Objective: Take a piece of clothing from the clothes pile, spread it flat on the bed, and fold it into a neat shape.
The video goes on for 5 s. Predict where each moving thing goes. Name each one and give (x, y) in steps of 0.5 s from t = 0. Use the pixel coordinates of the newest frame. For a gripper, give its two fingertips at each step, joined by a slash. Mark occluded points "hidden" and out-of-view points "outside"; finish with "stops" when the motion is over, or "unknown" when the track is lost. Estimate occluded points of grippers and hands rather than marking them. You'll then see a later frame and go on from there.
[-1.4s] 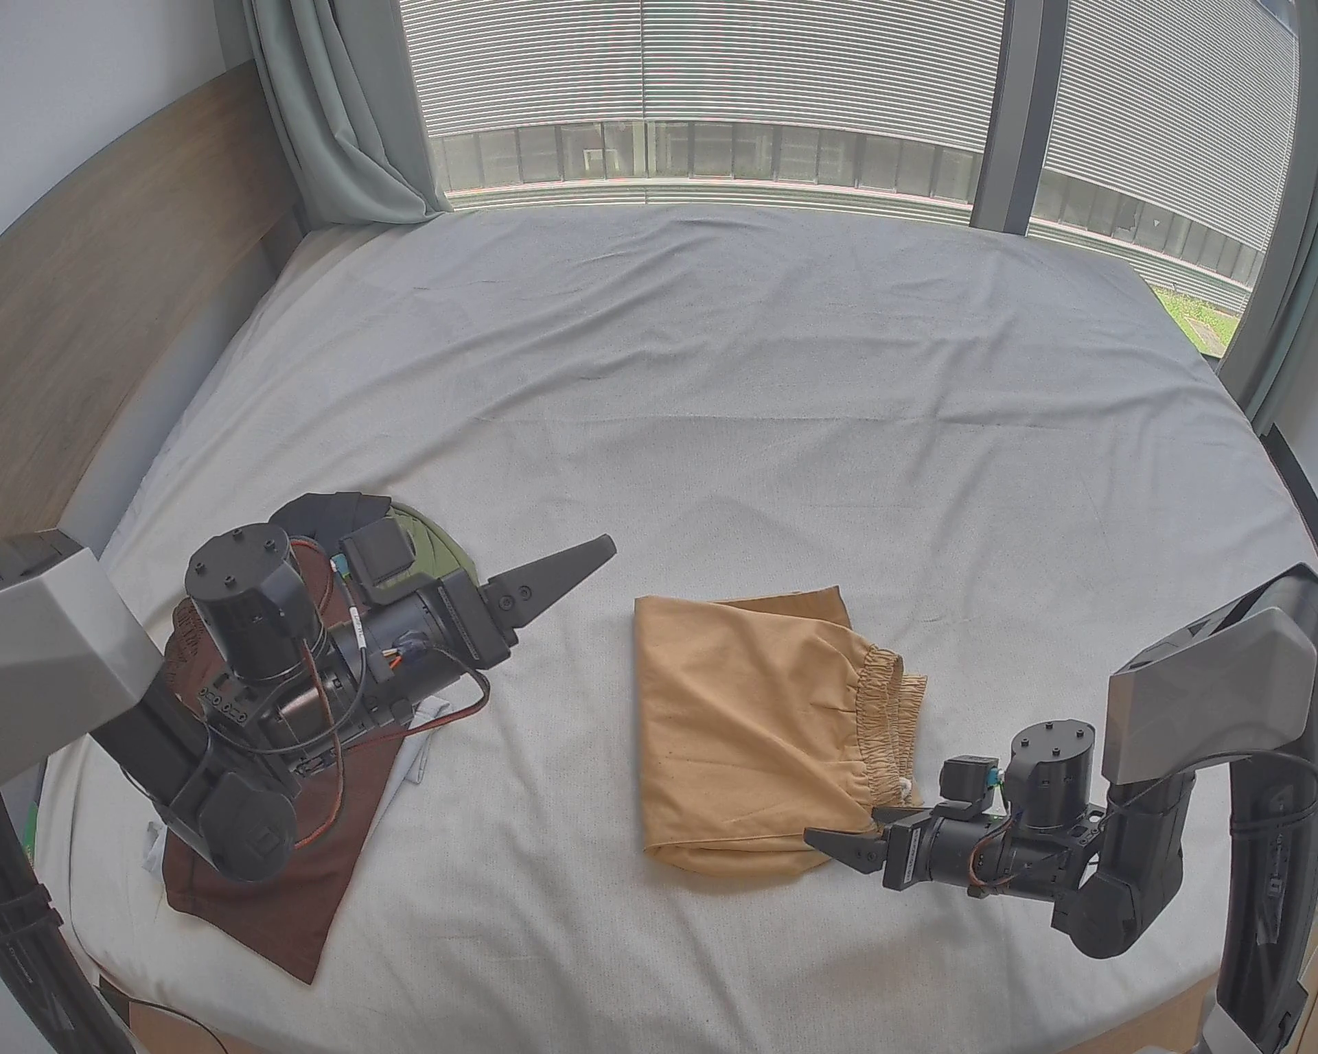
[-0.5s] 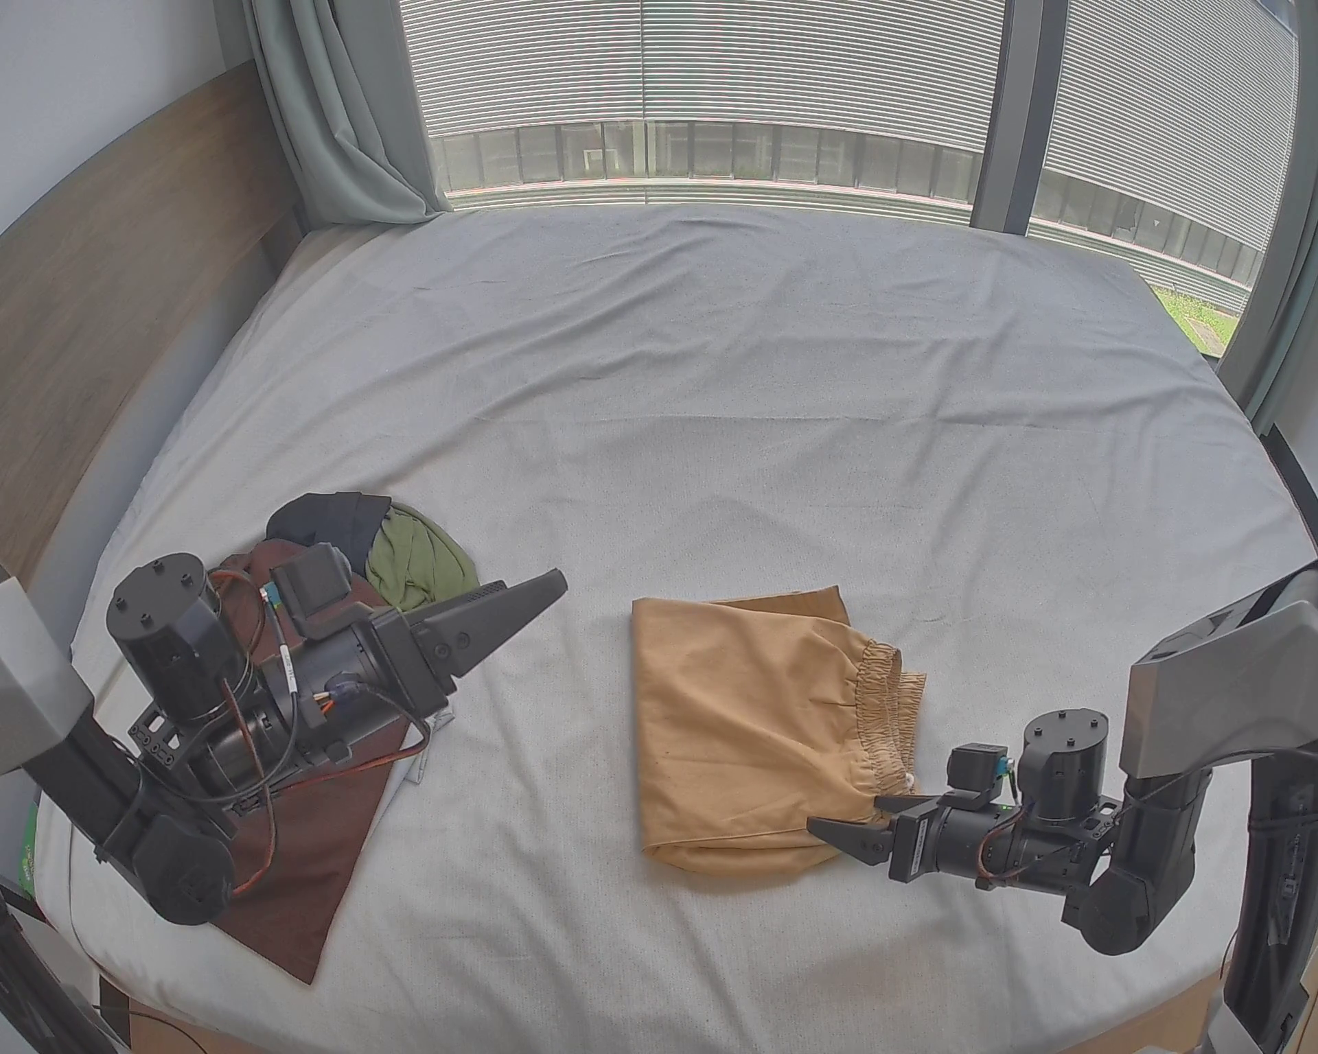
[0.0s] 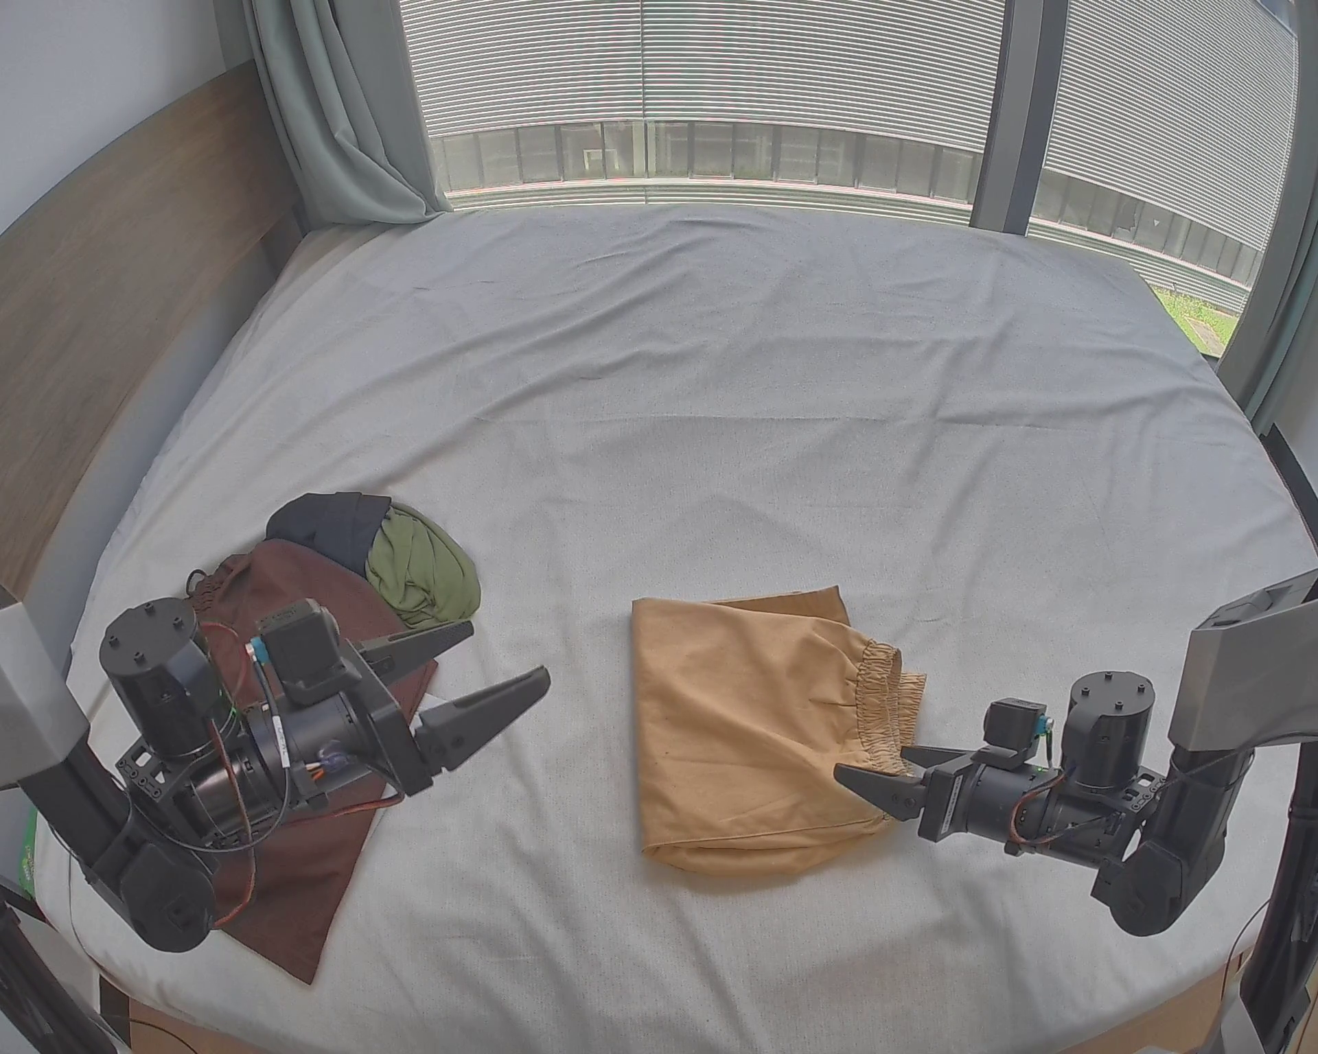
tan shorts: (766, 733) (766, 733) (766, 733) (766, 733) (766, 733) (766, 733) (764, 729) (762, 725) (754, 706) (750, 673) (748, 636)
robot's left gripper: (469, 630)/(542, 680) (463, 683)/(530, 782) (463, 699)/(529, 795) (458, 698)/(523, 793) (457, 701)/(522, 796) (457, 706)/(521, 801) (457, 710)/(521, 806) (457, 721)/(521, 817) (454, 714)/(518, 811) (450, 705)/(515, 804) (430, 688)/(497, 788)
robot's right gripper: (838, 766)/(903, 747) (878, 746)/(941, 737) (867, 774)/(929, 769) (826, 788)/(887, 788) (817, 796)/(875, 794) (813, 797)/(871, 795) (839, 788)/(846, 788) (832, 775)/(840, 775) (819, 720)/(826, 719) (808, 657)/(815, 657) (802, 594)/(808, 593)

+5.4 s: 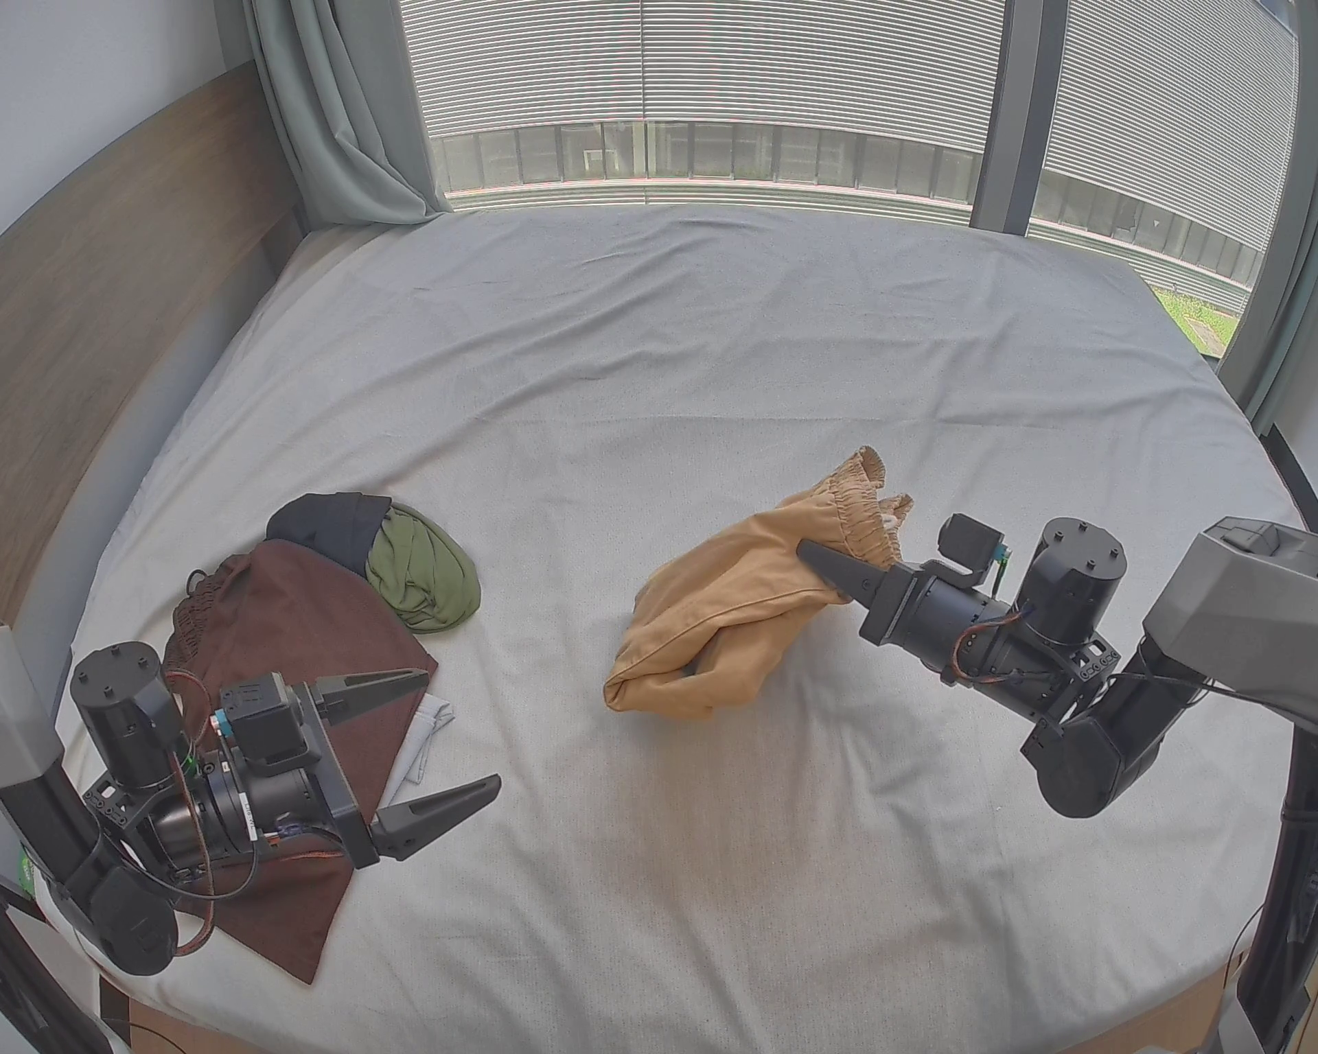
tan shorts: (750, 595) (741, 539) (737, 471) (740, 451) (731, 443) (722, 418) (721, 482) (713, 536) (724, 548) (732, 552) (736, 553)
robot's right gripper: (802, 542)/(808, 543) (789, 484)/(795, 486) (781, 418)/(787, 421) (769, 401)/(774, 404) (762, 392)/(768, 395) (755, 350)/(760, 353) (754, 444)/(760, 448) (766, 536)/(773, 539) (783, 567)/(789, 570) (772, 560)/(824, 585) (842, 492)/(891, 524)

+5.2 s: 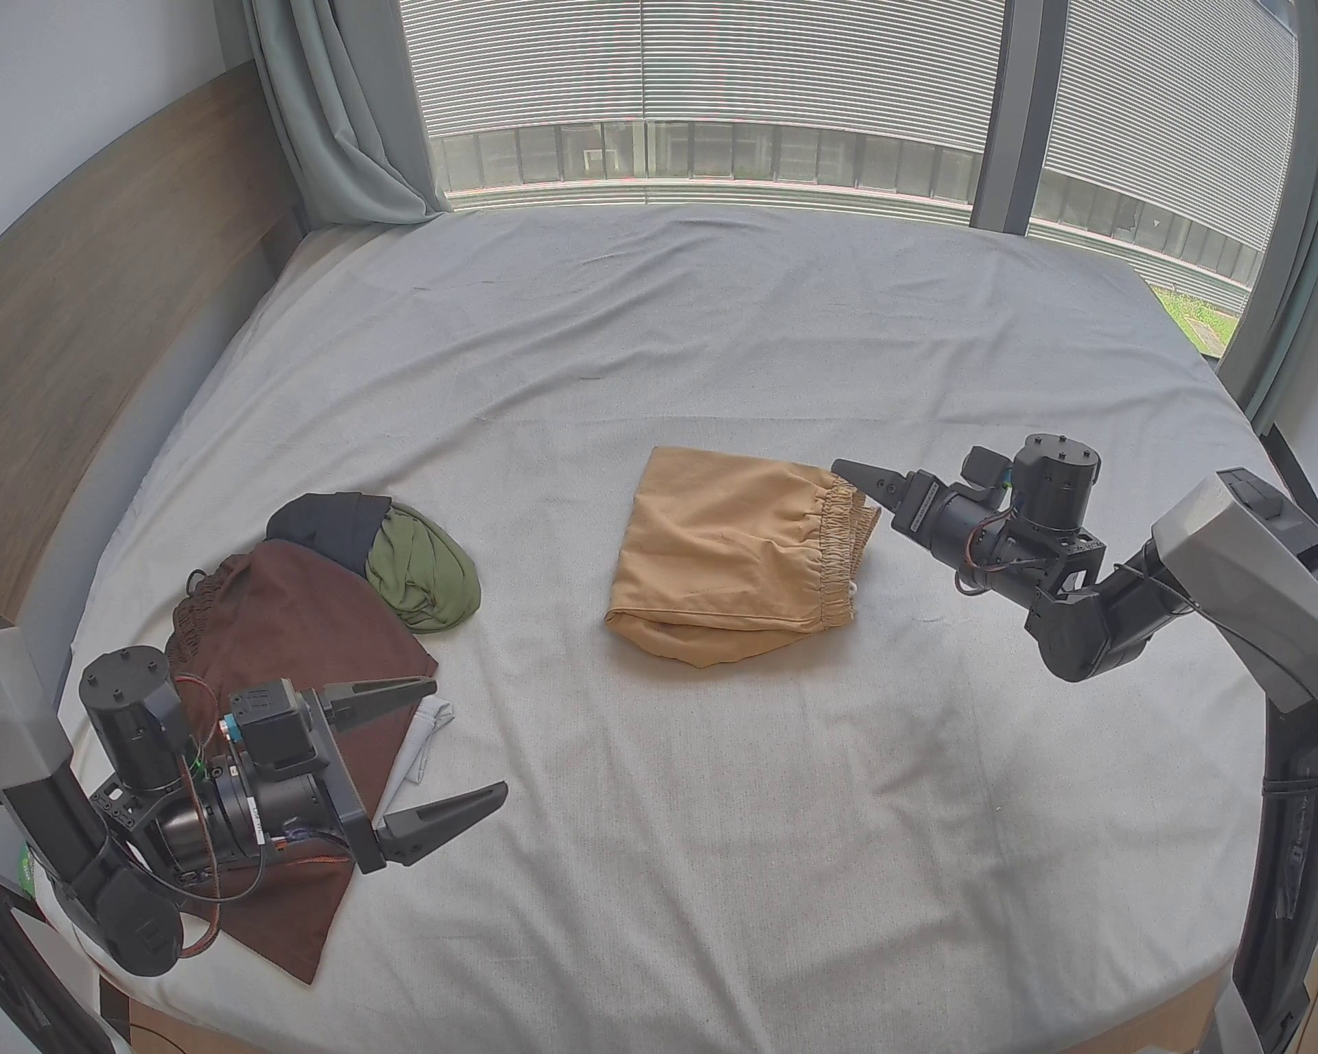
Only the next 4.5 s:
robot's left gripper: (434, 690)/(501, 791) (434, 692)/(501, 793) (435, 693)/(501, 793) (453, 700)/(519, 807) (483, 741)/(547, 881) (392, 734)/(476, 911) (201, 728)/(295, 879) (154, 894)/(259, 1025) (67, 874)/(165, 941) (62, 884)/(155, 936)
robot's right gripper: (837, 464)/(887, 498) (780, 487)/(833, 517) (769, 542)/(822, 565) (795, 483)/(851, 509) (985, 514)/(1038, 521) (1215, 613)/(1243, 568) (1246, 864)/(1275, 767) (1222, 917)/(1285, 827) (1237, 885)/(1307, 835) (1238, 886)/(1307, 835)

